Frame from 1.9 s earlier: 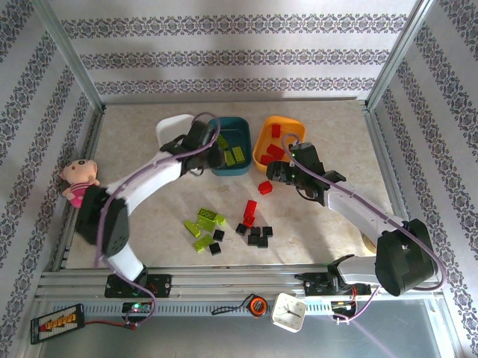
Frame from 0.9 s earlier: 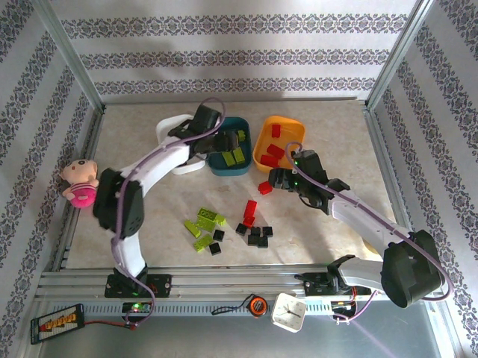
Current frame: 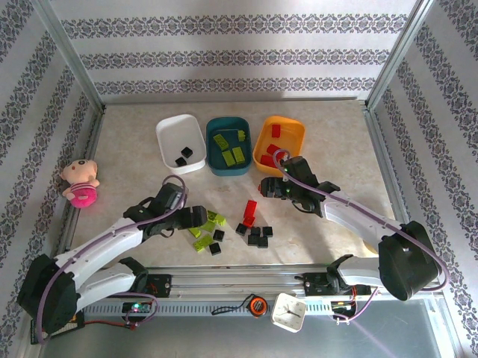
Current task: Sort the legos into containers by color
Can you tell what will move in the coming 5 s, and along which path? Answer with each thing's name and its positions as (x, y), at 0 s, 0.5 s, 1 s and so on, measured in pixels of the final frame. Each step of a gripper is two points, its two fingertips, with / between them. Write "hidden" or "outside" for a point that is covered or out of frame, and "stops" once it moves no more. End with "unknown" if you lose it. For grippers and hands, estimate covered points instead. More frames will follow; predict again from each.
long green lego: (192, 228) (192, 228) (192, 229) (193, 229) hidden hidden (227, 155) stops
robot's left gripper: (184, 220)/(204, 217) (184, 224)/(202, 222) (181, 230)/(200, 226) (188, 228)/(202, 224) (190, 223)/(198, 221) (214, 159)/(221, 158) (220, 143)/(237, 141) (205, 159)/(228, 155) (187, 199)/(209, 194) (183, 201)/(205, 195) (181, 200)/(203, 193)
robot's right gripper: (265, 186)/(284, 187) (266, 187)/(285, 188) (267, 188)/(286, 189) (268, 187)/(288, 189) (269, 187)/(289, 188) (271, 190)/(290, 191) (272, 191)/(292, 192) (262, 192)/(281, 191) (256, 189)/(273, 187) (258, 189)/(268, 187) (260, 166)/(269, 165)

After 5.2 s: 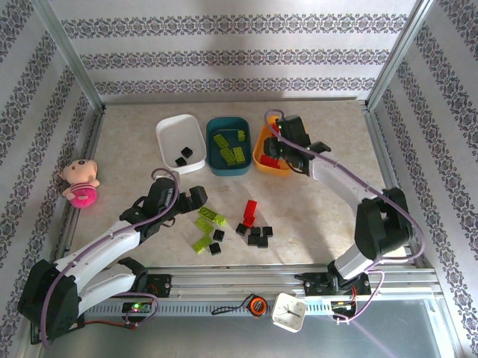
robot's left gripper: (181, 200)/(203, 193) (179, 200)/(201, 193) (177, 200)/(199, 193) (176, 204)/(197, 197) (174, 205)/(196, 198) (173, 207)/(195, 198) (173, 207)/(194, 198) (172, 208)/(194, 199) (172, 208)/(193, 199) (162, 207)/(183, 197) (155, 213)/(177, 203)
robot's right gripper: (268, 147)/(278, 147) (273, 145)/(287, 148) (273, 158)/(289, 160) (265, 218)/(280, 216) (262, 231)/(275, 228) (258, 231)/(271, 228) (262, 230)/(275, 226) (262, 231)/(277, 226) (266, 229)/(274, 227) (215, 169)/(221, 166) (181, 146)/(190, 143)

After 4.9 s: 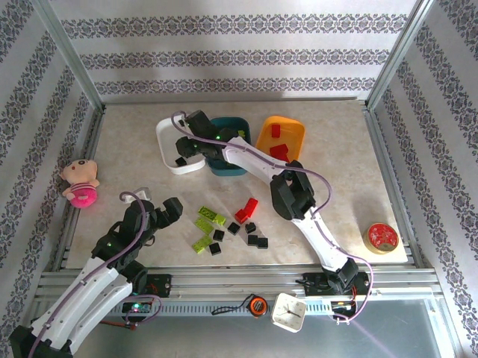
black lego: (218, 235) (218, 235) hidden hidden hidden hidden hidden (193, 146) stops
robot's left gripper: (155, 213)/(177, 203) (170, 215)/(191, 210) (203, 230)/(220, 235) (214, 229)/(228, 234) (218, 235)/(226, 238) (207, 188)/(215, 189) (188, 146)/(195, 144) (187, 140)/(202, 135) (170, 148)/(193, 140) (154, 181)/(178, 173) (153, 188)/(177, 179)
robot's right gripper: (182, 146)/(189, 144) (189, 147)/(203, 144) (235, 161)/(250, 160) (249, 164)/(264, 164) (256, 160)/(272, 161) (256, 162)/(271, 163) (259, 167)/(274, 168) (248, 190)/(263, 187) (221, 231)/(234, 219) (211, 258)/(222, 241) (213, 255)/(222, 241)

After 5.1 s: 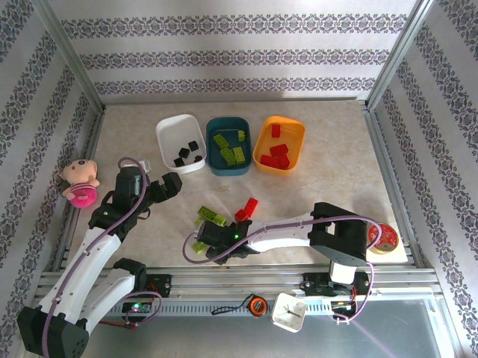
robot's left gripper: (153, 188)/(176, 179) (154, 196)/(177, 186) (155, 203)/(177, 193) (158, 205)/(179, 195) (178, 210)/(198, 204) (227, 222)/(242, 228) (229, 223)/(242, 230) (230, 227)/(238, 232) (210, 182)/(216, 183) (180, 144)/(188, 141) (177, 136)/(196, 129)
robot's right gripper: (214, 253)/(221, 241) (221, 233)/(227, 225) (198, 169)/(204, 165) (179, 149)/(193, 145) (201, 152)/(217, 148) (251, 166)/(268, 165) (259, 168)/(275, 167) (261, 166)/(277, 166) (261, 166)/(278, 167) (262, 173)/(278, 173) (257, 188)/(273, 187)

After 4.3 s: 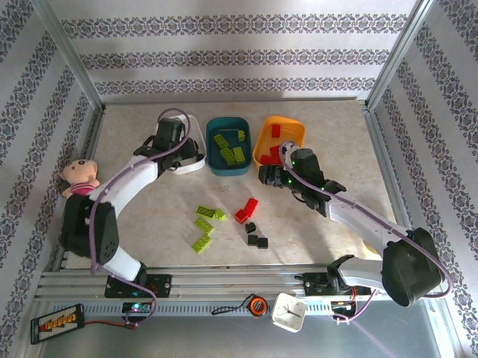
black lego: (250, 227) hidden hidden hidden hidden hidden hidden hidden (178, 151) stops
robot's left gripper: (184, 148)/(190, 147) (179, 139)/(194, 134) (176, 150)/(196, 141) (170, 185)/(188, 175) (168, 194)/(185, 182) (166, 194)/(183, 183) (164, 199)/(181, 188) (164, 202)/(181, 190) (177, 202)/(194, 195) (221, 201)/(241, 207) (235, 210)/(250, 218)
robot's right gripper: (261, 170)/(278, 170) (261, 179)/(278, 179) (246, 208)/(263, 203) (243, 227)/(260, 221) (247, 228)/(258, 223) (246, 217)/(253, 214) (204, 169)/(209, 167) (176, 142)/(188, 139) (192, 153)/(206, 150) (241, 165)/(255, 164) (274, 160)/(290, 162)

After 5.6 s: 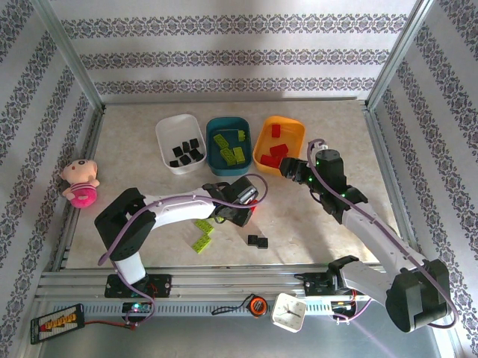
long red lego: (250, 207) (251, 206) (252, 206) (252, 206) (252, 206) (252, 207) (255, 201) (264, 178) (275, 148) hidden (275, 149)
robot's left gripper: (238, 214)/(245, 218) (260, 154)/(266, 156) (270, 142)/(278, 143) (259, 136)/(279, 137) (204, 176)/(228, 178) (176, 193)/(199, 193) (173, 194)/(196, 193) (172, 197)/(196, 197) (170, 198)/(195, 198) stops
robot's right gripper: (284, 161)/(300, 164) (287, 166)/(303, 171) (289, 172)/(305, 176) (279, 180)/(295, 183) (250, 199)/(268, 200) (246, 198)/(263, 201) (250, 204)/(260, 205) (266, 158)/(272, 159) (274, 143)/(285, 145) (265, 154)/(283, 156) (256, 240)/(274, 233)

